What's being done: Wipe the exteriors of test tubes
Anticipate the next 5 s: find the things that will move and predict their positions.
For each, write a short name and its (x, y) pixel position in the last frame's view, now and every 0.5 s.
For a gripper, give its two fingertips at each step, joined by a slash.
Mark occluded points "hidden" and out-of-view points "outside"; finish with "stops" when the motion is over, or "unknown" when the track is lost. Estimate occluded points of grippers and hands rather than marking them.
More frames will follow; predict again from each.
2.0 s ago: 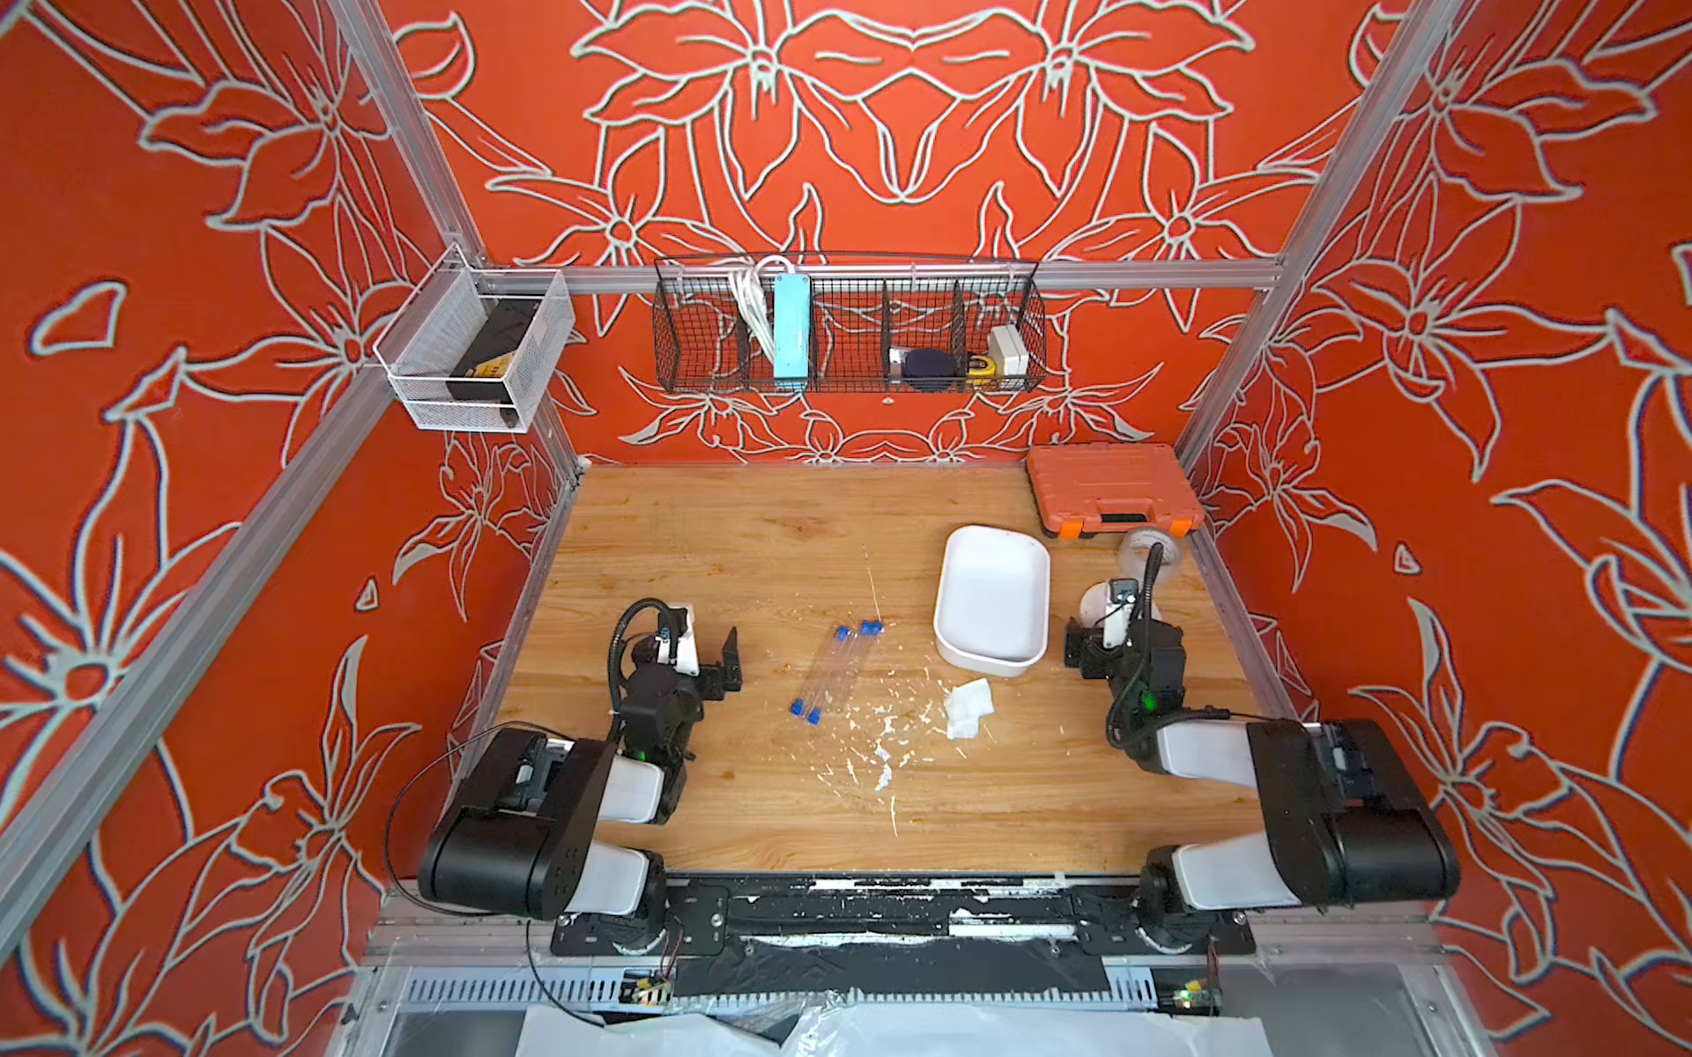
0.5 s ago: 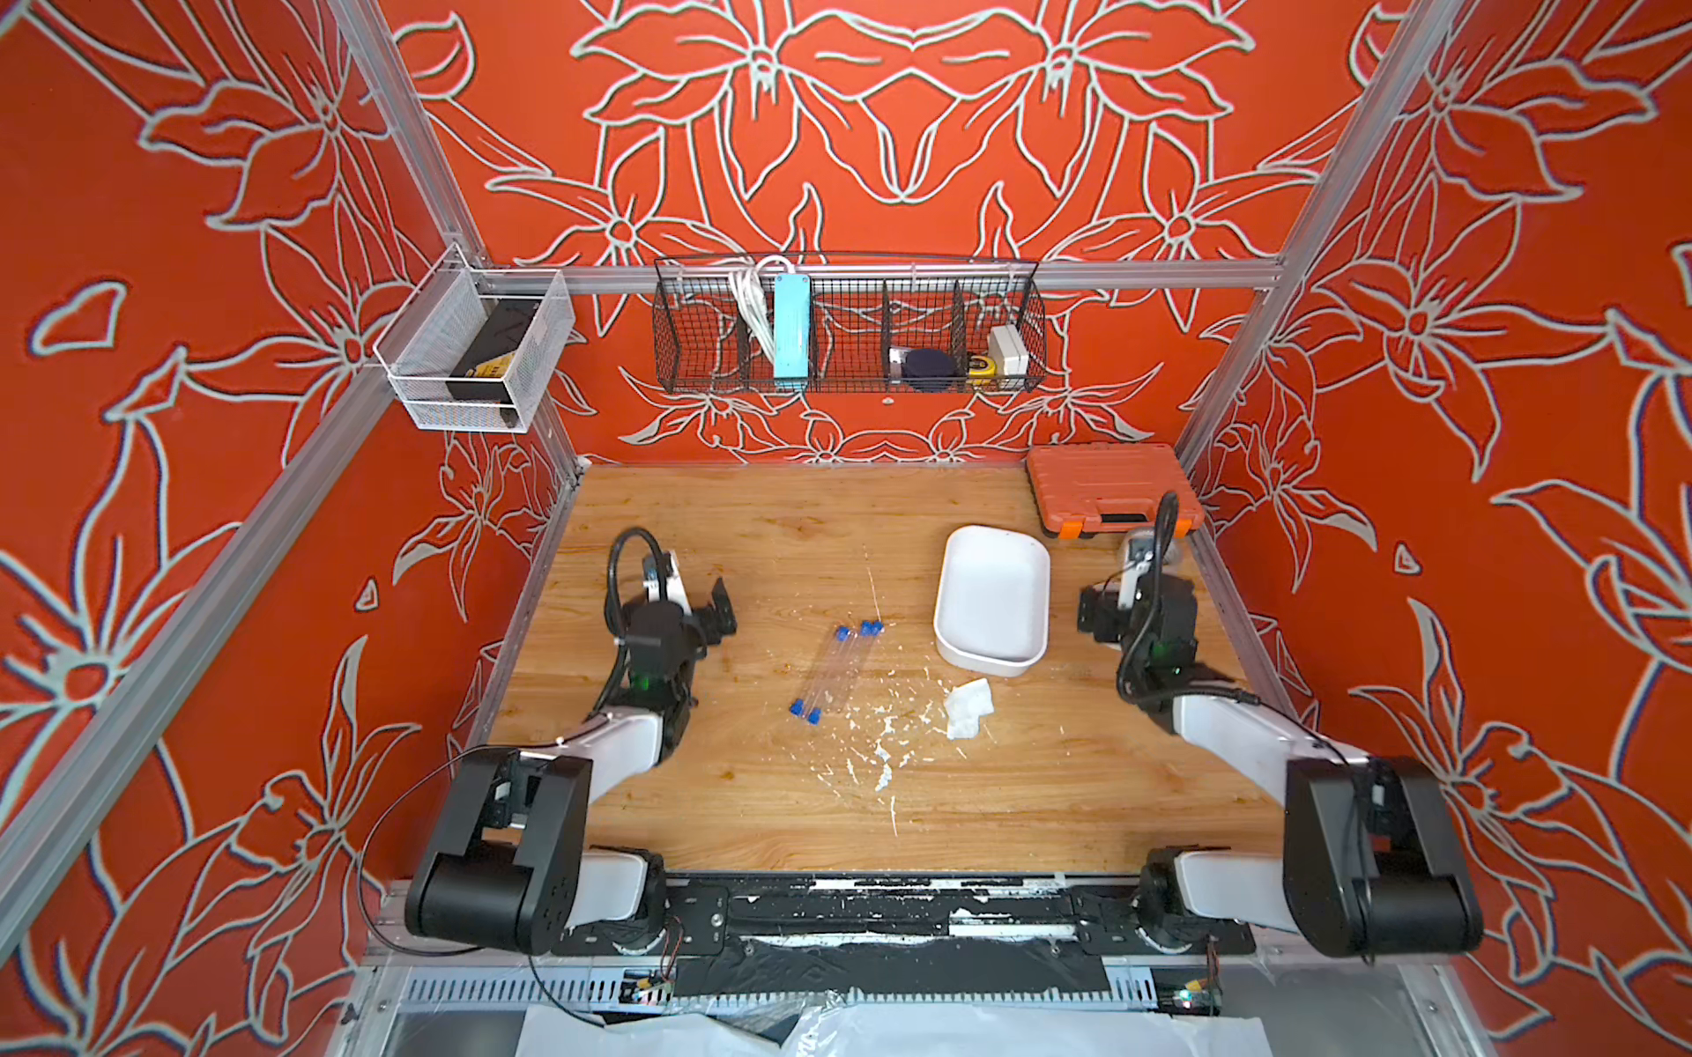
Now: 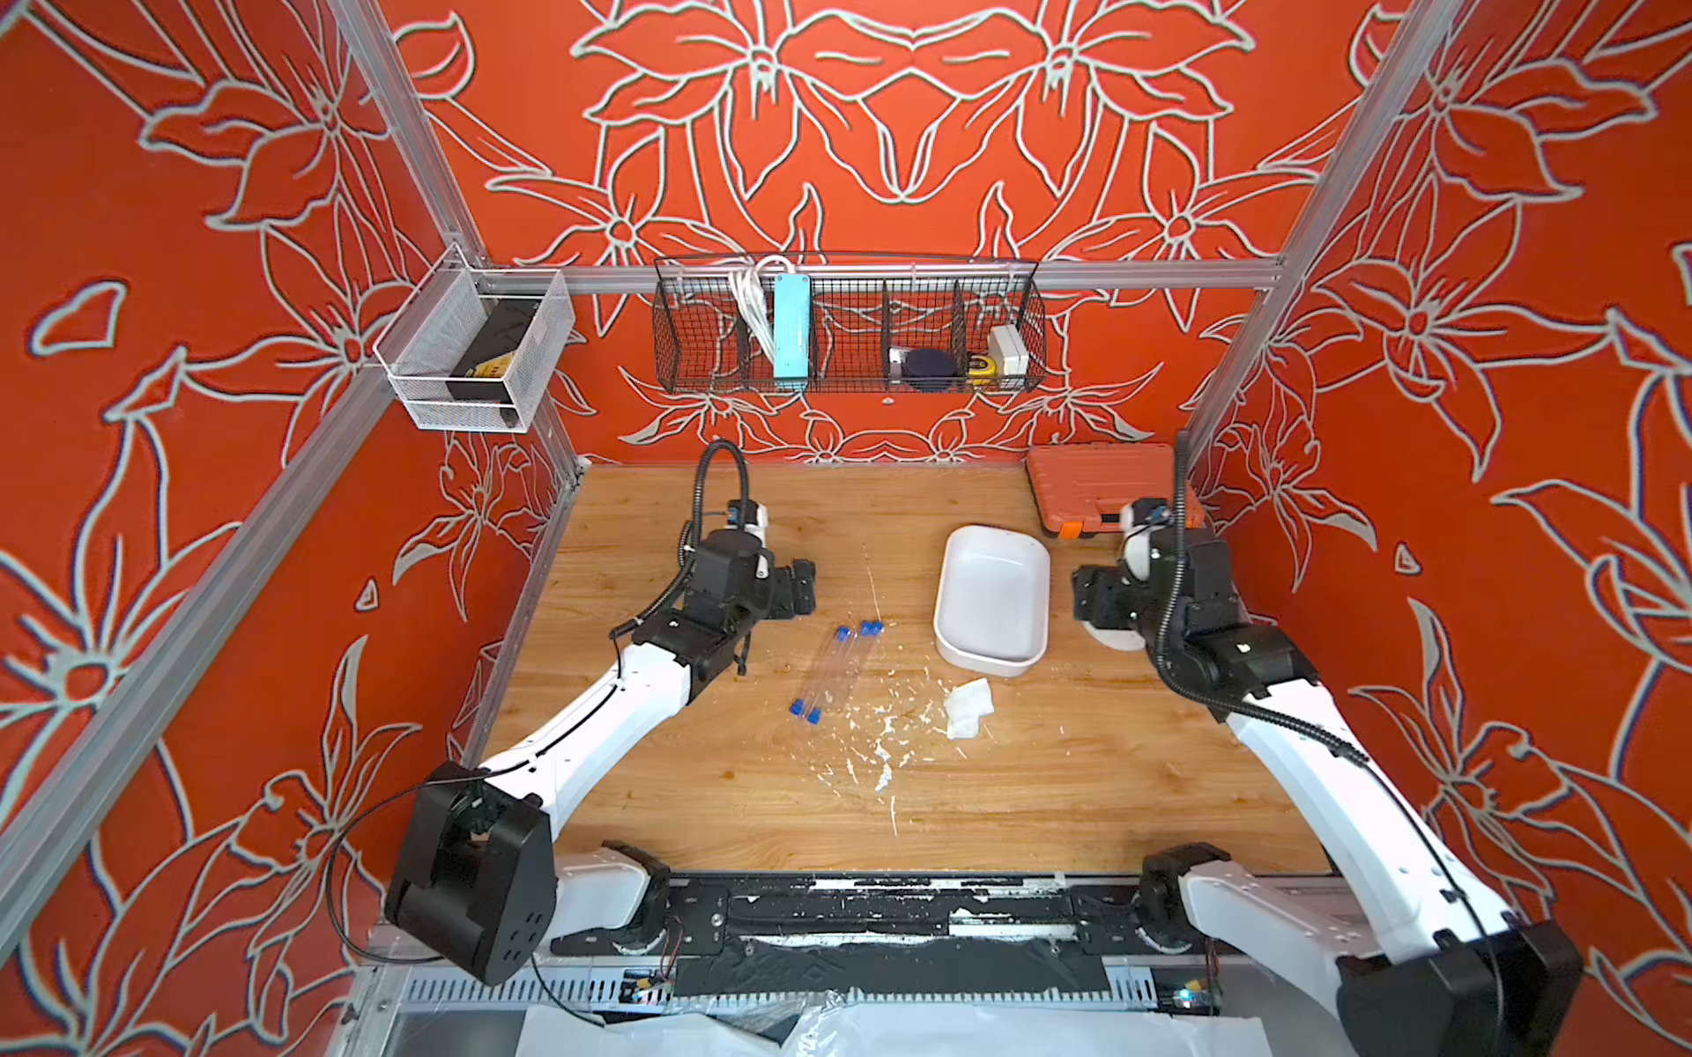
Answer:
left gripper: (759, 563)/(806, 563) (818, 642)/(854, 647) (815, 669)/(847, 674) (799, 689)/(827, 692) (792, 705)/(816, 708) (791, 710)/(814, 713) (791, 713)/(814, 716) (797, 716)/(821, 718) (798, 692)/(825, 695) (785, 687)/(812, 690) (785, 695)/(804, 698)
right gripper: (1076, 573)/(1121, 573) (981, 676)/(1009, 663) (957, 720)/(979, 707) (939, 734)/(956, 725) (904, 745)/(918, 739) (920, 727)/(933, 721) (947, 719)/(957, 713) (920, 734)/(931, 729) (901, 737)/(912, 732) stops

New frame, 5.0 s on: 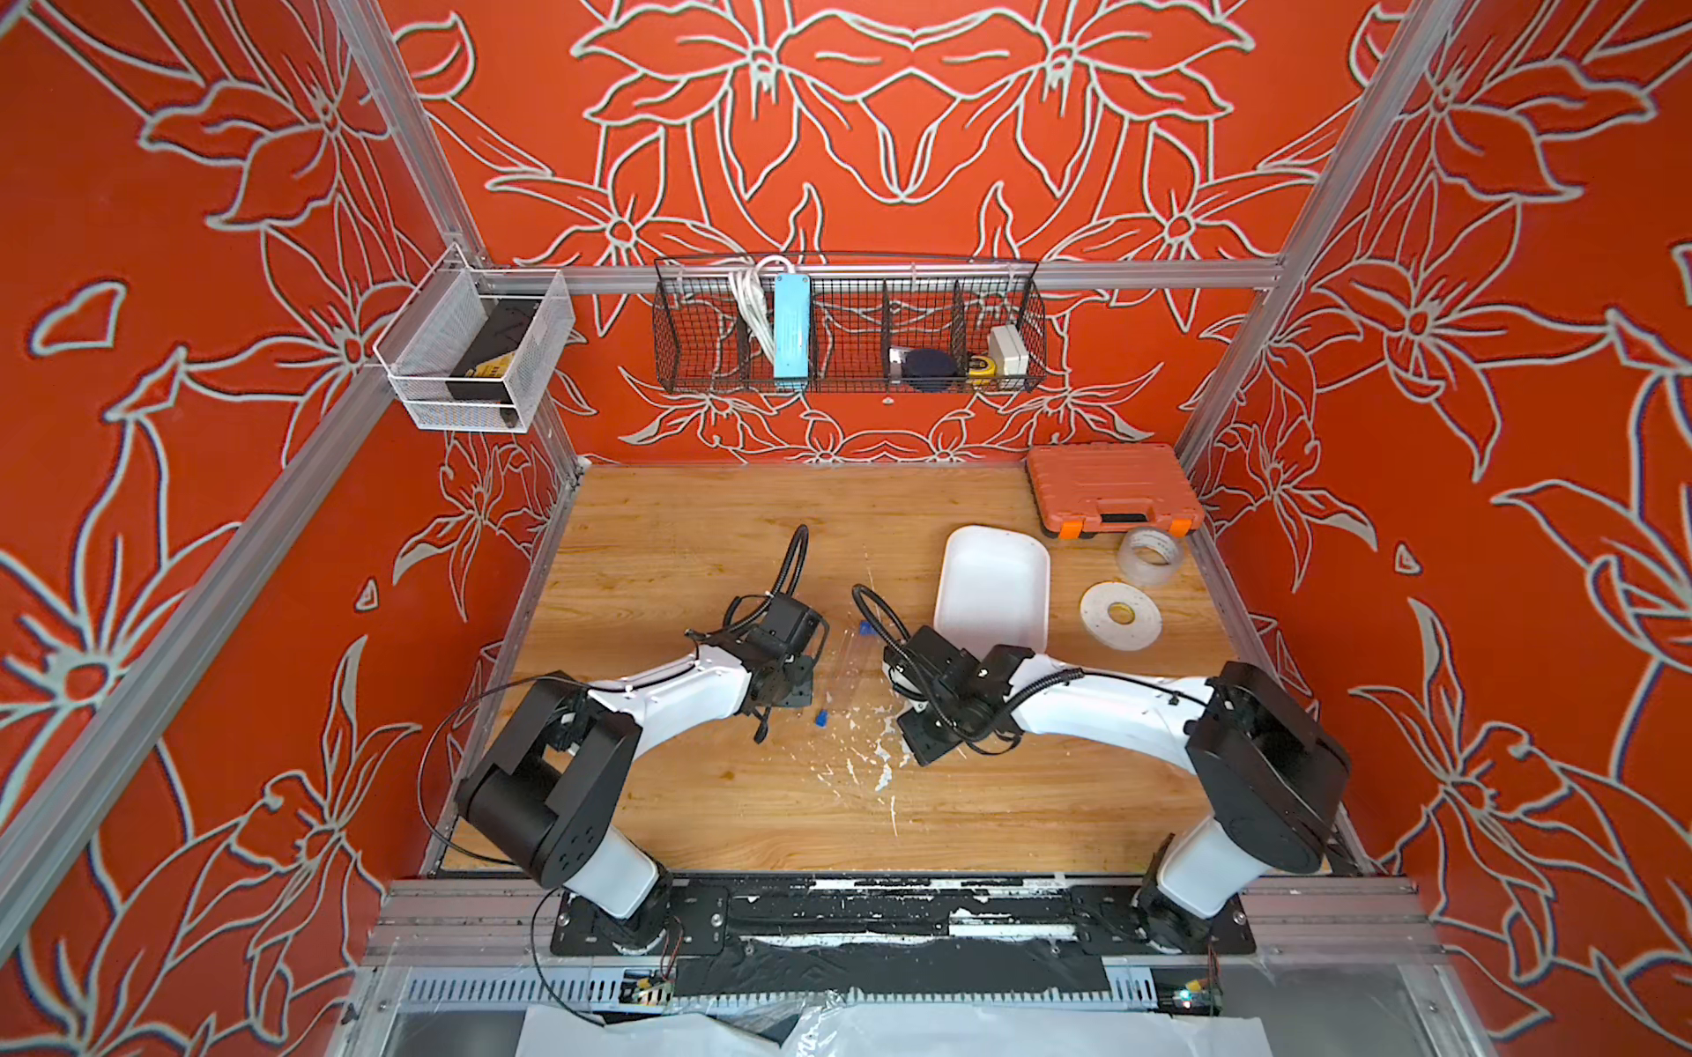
white wipe: hidden hidden (928, 743) (928, 748) hidden hidden (902, 707) (897, 704) (912, 704) (922, 681) (928, 669)
blue-capped test tube: hidden hidden hidden hidden hidden hidden (870, 685) (886, 693) (897, 708) stops
left gripper: (785, 695)/(804, 698) (788, 700)/(801, 703) (791, 695)/(804, 698) (796, 690)/(809, 692) (807, 696)/(821, 698) (820, 700)/(832, 703) (857, 710)/(862, 718) (872, 719)/(877, 727) (882, 732)/(887, 740) (890, 734)/(894, 741) (896, 732)/(898, 740)
right gripper: (907, 743)/(917, 737) (907, 743)/(917, 737) (917, 737)/(925, 732) (917, 737)/(925, 732) (909, 746)/(920, 740) (908, 743)/(918, 737) (899, 720)/(907, 712) (891, 715)/(898, 707) (904, 714)/(909, 706) (917, 692)/(923, 684) (925, 679)/(930, 671)

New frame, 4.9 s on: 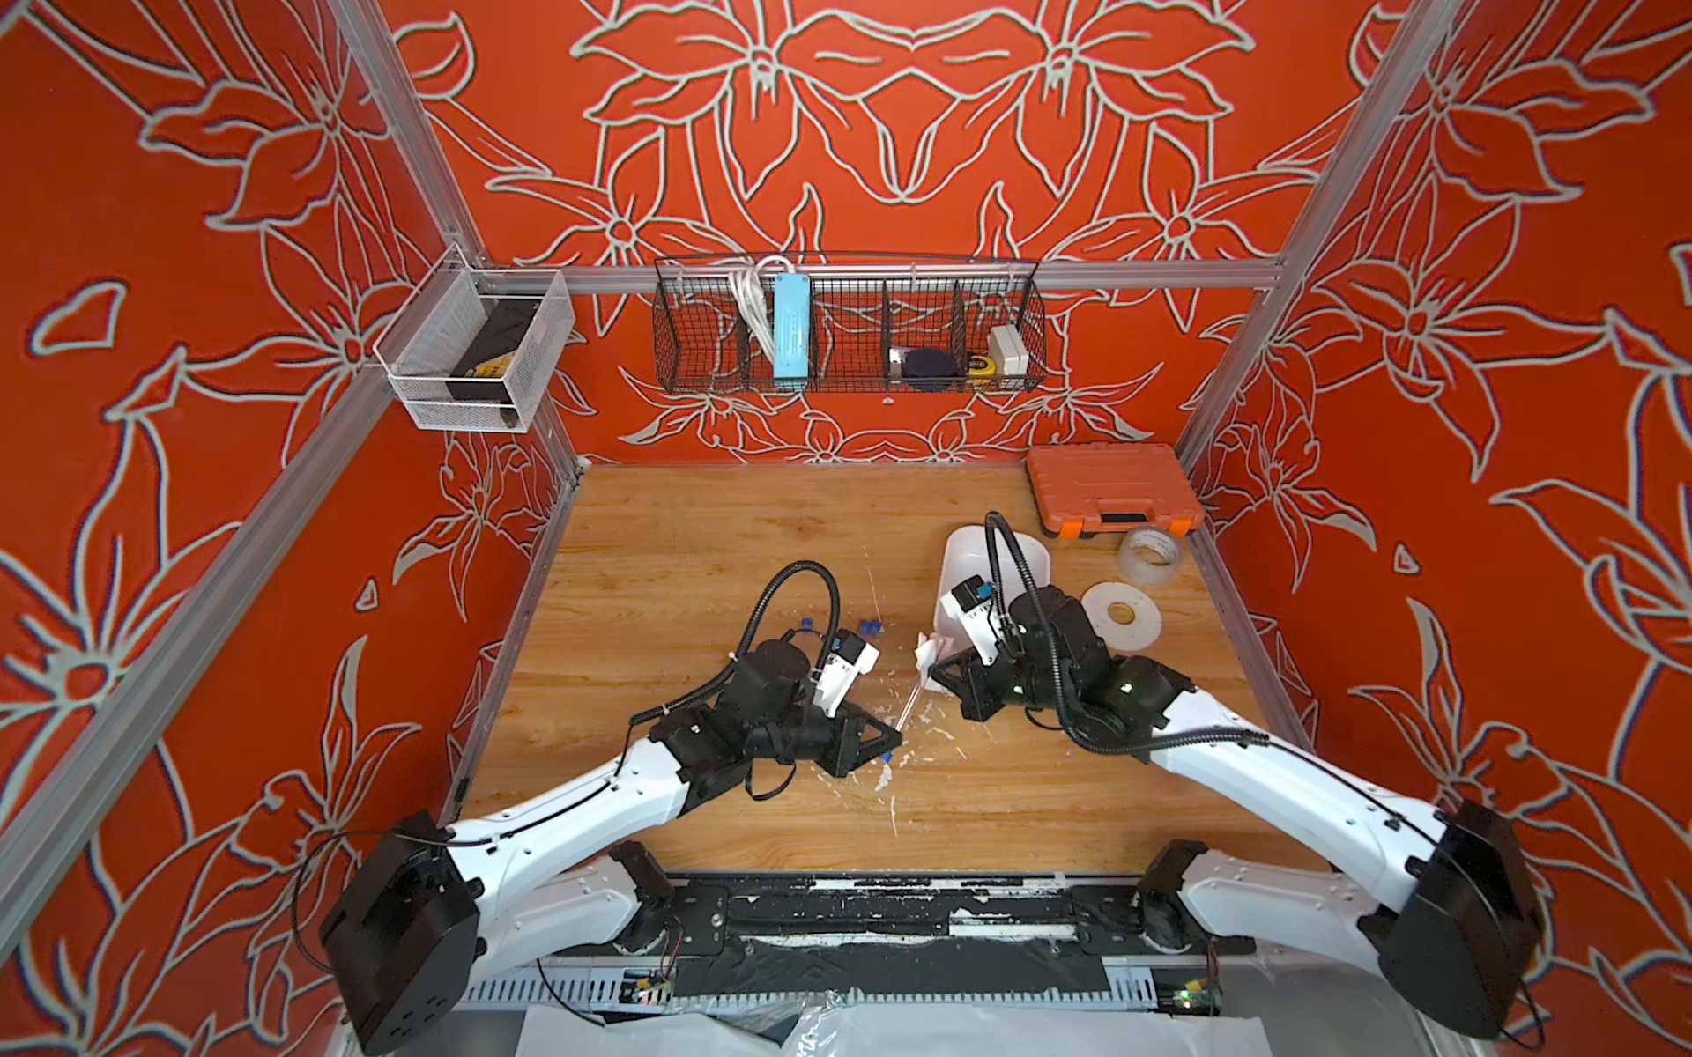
white wipe: (931, 663) (919, 690) (908, 686) (899, 672) (896, 678) (905, 676) (919, 662) (933, 647) (907, 692) (917, 663) (920, 639)
right gripper: (928, 674)/(933, 666) (911, 698)/(916, 690) (898, 697)/(903, 689) (892, 685)/(897, 677) (897, 691)/(903, 683) (910, 689)/(915, 681) (924, 675)/(930, 667) (939, 661)/(944, 653) (904, 703)/(909, 695) (907, 679)/(912, 671) (915, 650)/(920, 642)

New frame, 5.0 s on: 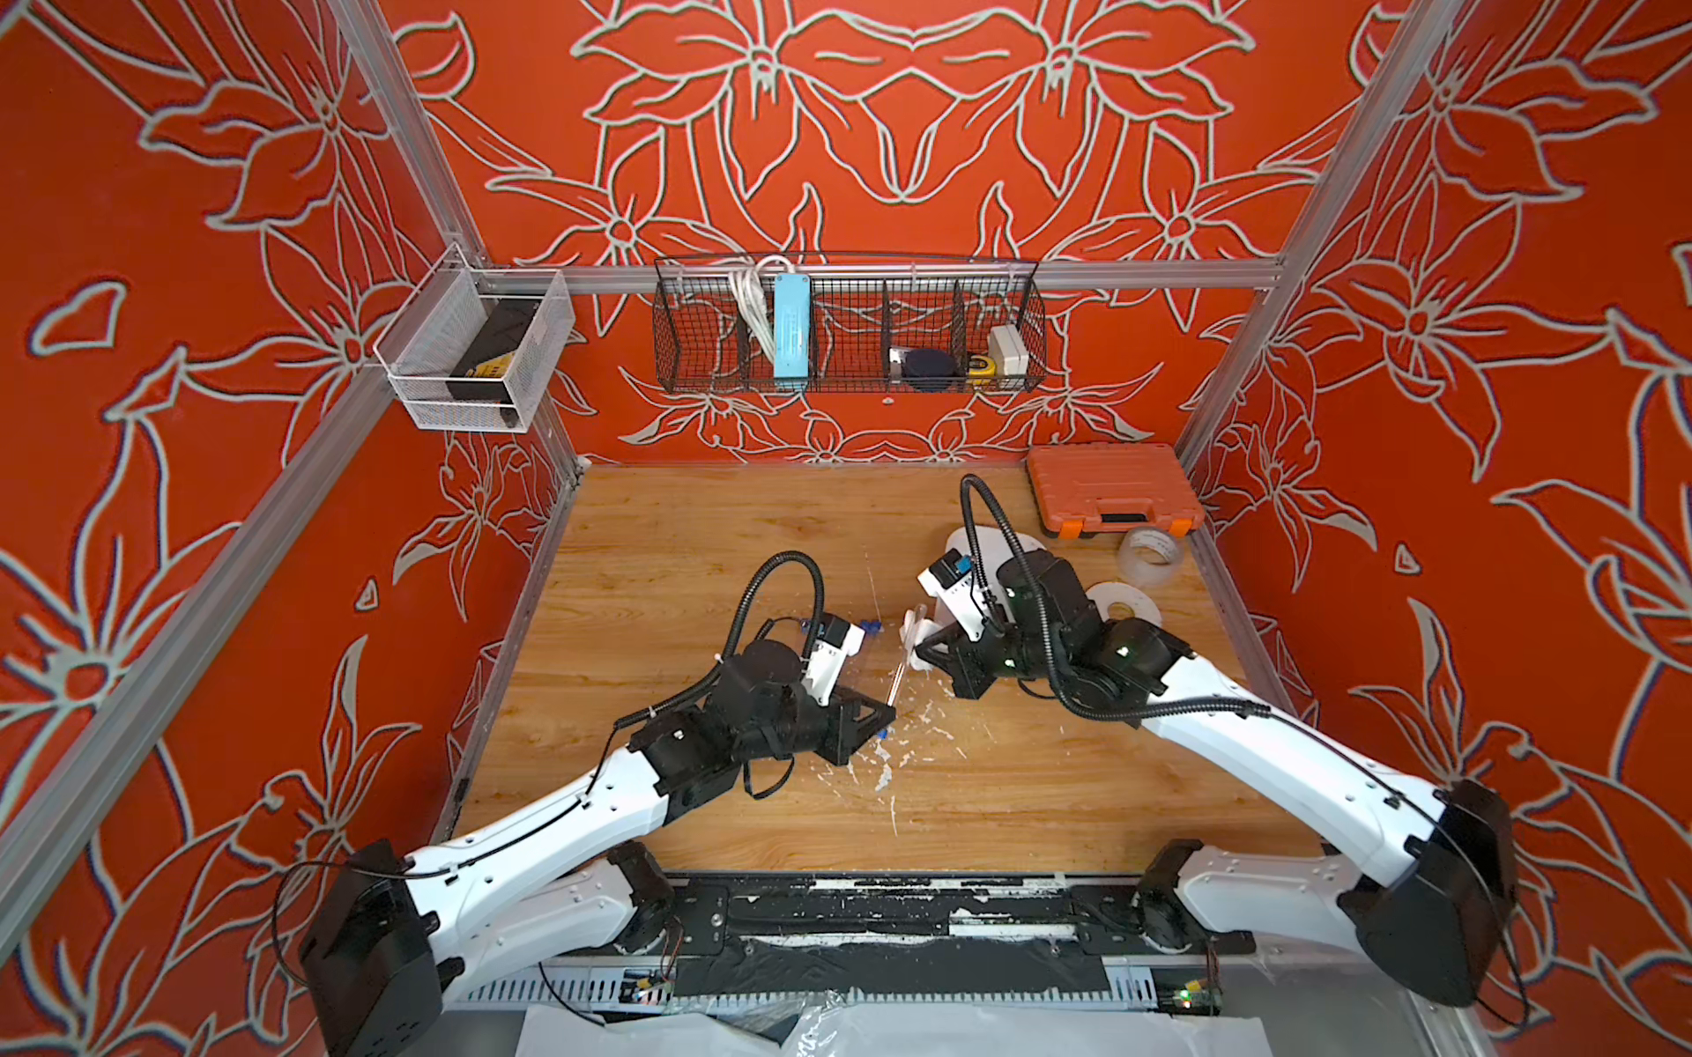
white wipe: (920, 639) (901, 687) (894, 661) (885, 671) (895, 666) (916, 637) (918, 625) (911, 664) (919, 646) (931, 612) (946, 635)
left gripper: (891, 708)/(894, 716) (886, 703)/(888, 711) (880, 716)/(886, 724) (879, 711)/(885, 719) (875, 713)/(883, 718) (875, 709)/(885, 714) (877, 706)/(888, 711) (880, 701)/(890, 707) (880, 702)/(891, 708) (880, 705)/(891, 710) (876, 739)/(887, 745)
right gripper: (915, 650)/(920, 642) (894, 695)/(901, 687) (883, 669)/(891, 661) (884, 688)/(892, 680) (902, 674)/(910, 666) (917, 636)/(925, 629) (922, 620)/(930, 613) (916, 665)/(924, 657) (924, 648)/(932, 640) (936, 612)/(944, 604) (953, 643)/(959, 635)

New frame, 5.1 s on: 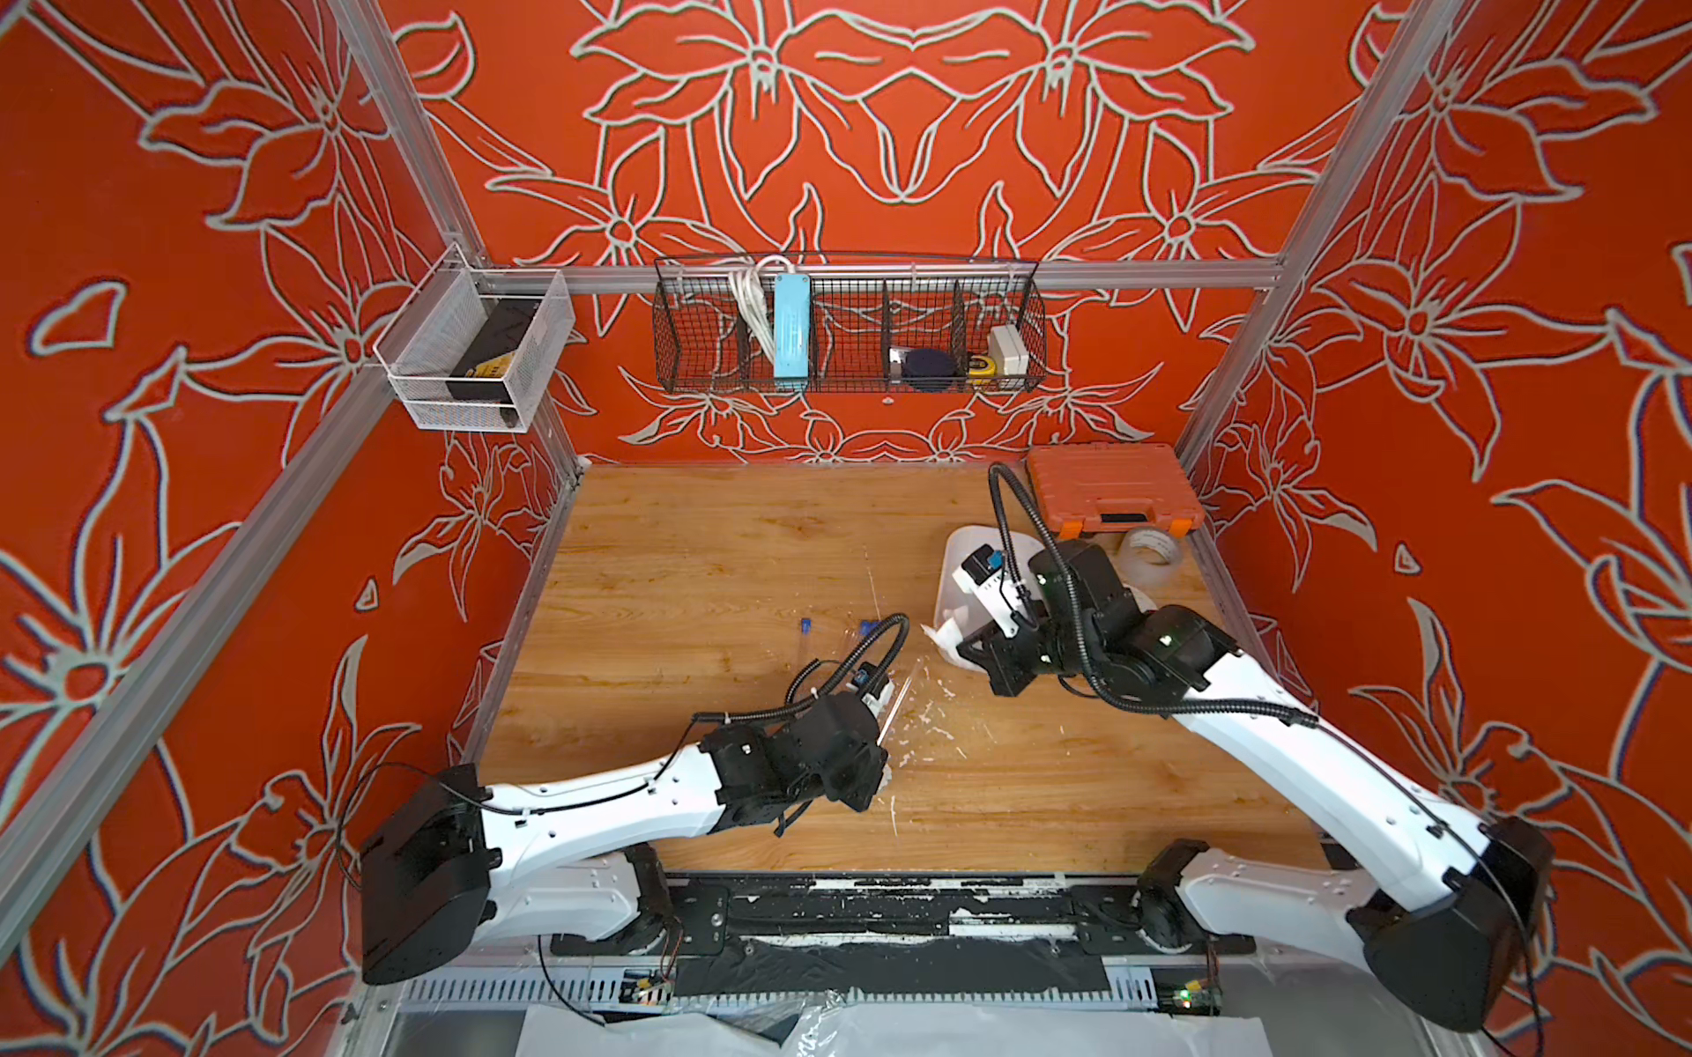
white wipe: (949, 642) (928, 703) (904, 721) (899, 724) (923, 682) (909, 688) (890, 701) (890, 693) (896, 682) (902, 672) (905, 667)
right gripper: (957, 653)/(962, 645) (933, 713)/(941, 706) (899, 735)/(907, 727) (904, 735)/(912, 727) (926, 686)/(934, 678) (911, 699)/(919, 691) (890, 719)/(898, 711) (887, 708)/(895, 700) (893, 692)/(901, 684) (899, 676)/(907, 668) (902, 669)/(910, 661)

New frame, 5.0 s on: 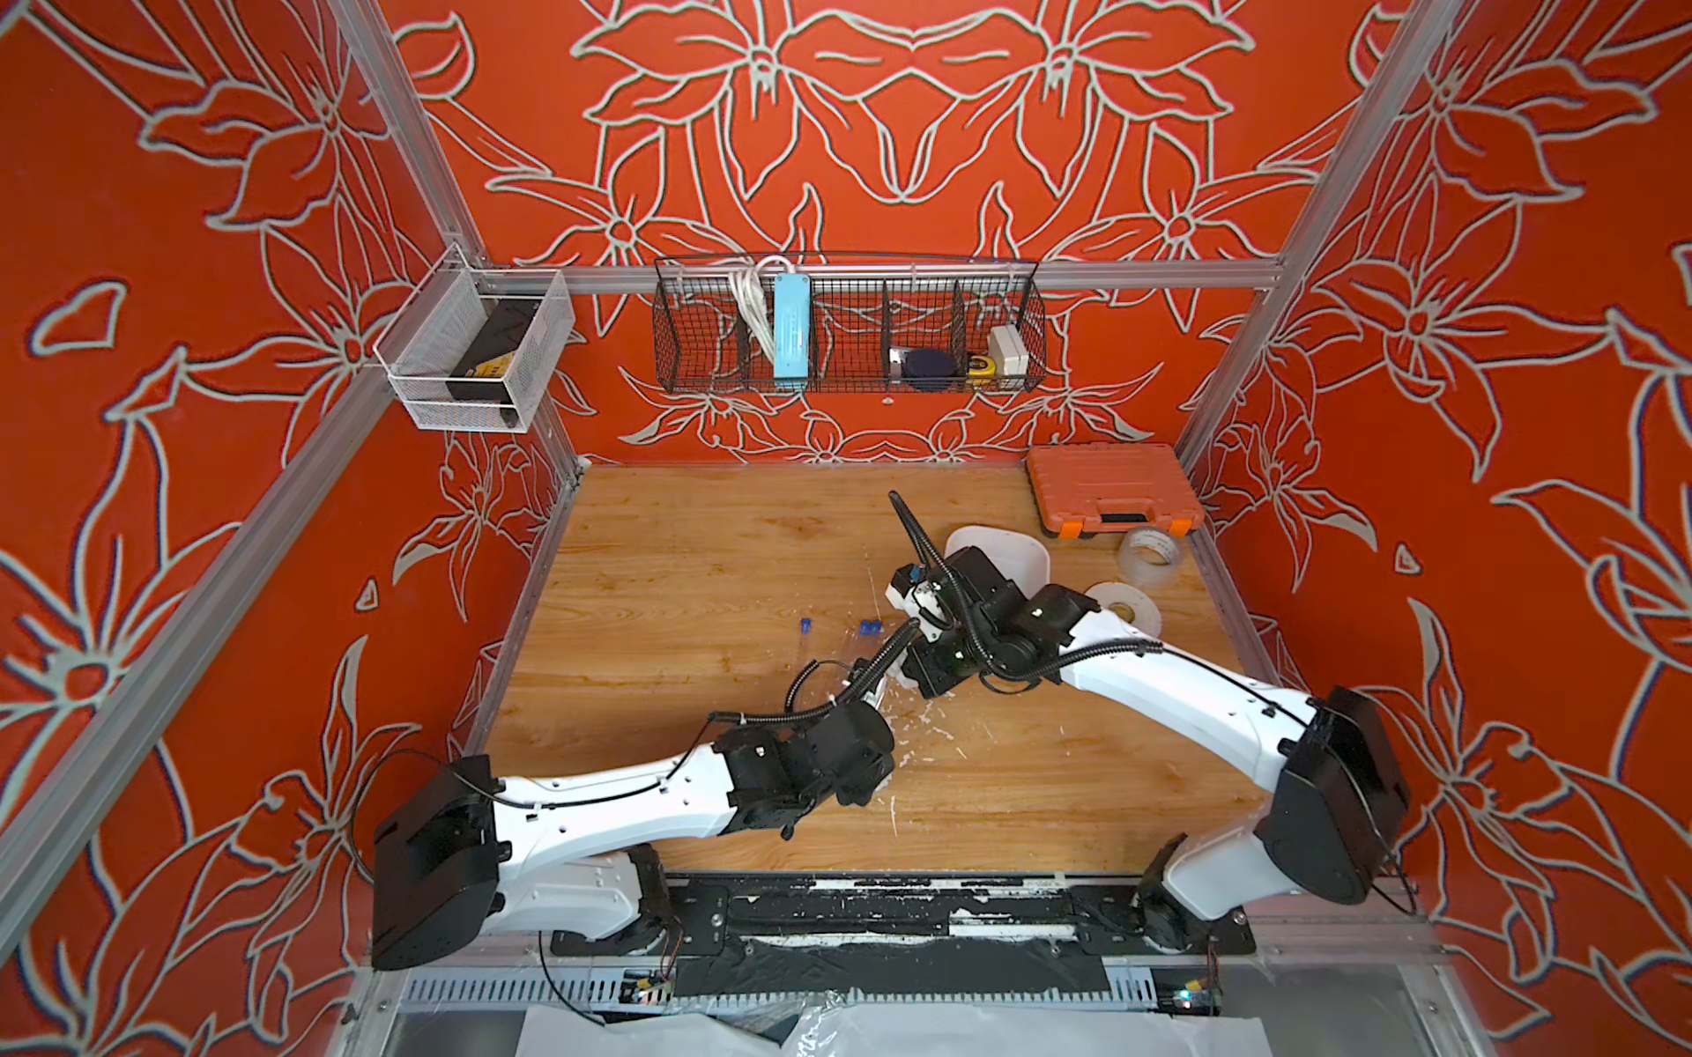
white wipe: (904, 669) (883, 692) hidden hidden (888, 700) (892, 707) (897, 693) (901, 692) (901, 722) (896, 732) (899, 690)
blue-capped test tube: (894, 700) hidden hidden hidden (896, 666) stops
right gripper: (901, 671)/(909, 663) (883, 695)/(891, 687) (880, 714)/(888, 706) (885, 717)/(891, 709) (889, 718)/(895, 710) (889, 722)/(896, 714) (886, 708)/(894, 700) (888, 707)/(896, 699) (891, 733)/(898, 725) (886, 740)/(894, 732) (894, 703)/(901, 695)

